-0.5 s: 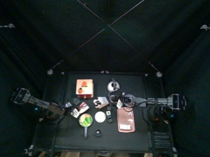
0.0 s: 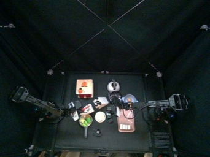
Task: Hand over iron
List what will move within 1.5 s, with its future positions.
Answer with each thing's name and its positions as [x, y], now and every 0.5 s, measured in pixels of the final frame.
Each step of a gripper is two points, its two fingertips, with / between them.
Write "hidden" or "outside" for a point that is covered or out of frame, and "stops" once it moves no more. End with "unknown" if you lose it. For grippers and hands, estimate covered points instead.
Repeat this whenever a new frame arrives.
white and red toy iron: [87, 109] [93, 113] [96, 114] [96, 114]
left gripper: [88, 108]/[87, 107] [92, 114]/[92, 112] stops
right gripper: [107, 105]/[106, 112] [99, 109]/[101, 116] [96, 109]/[98, 116] [94, 110]/[97, 116]

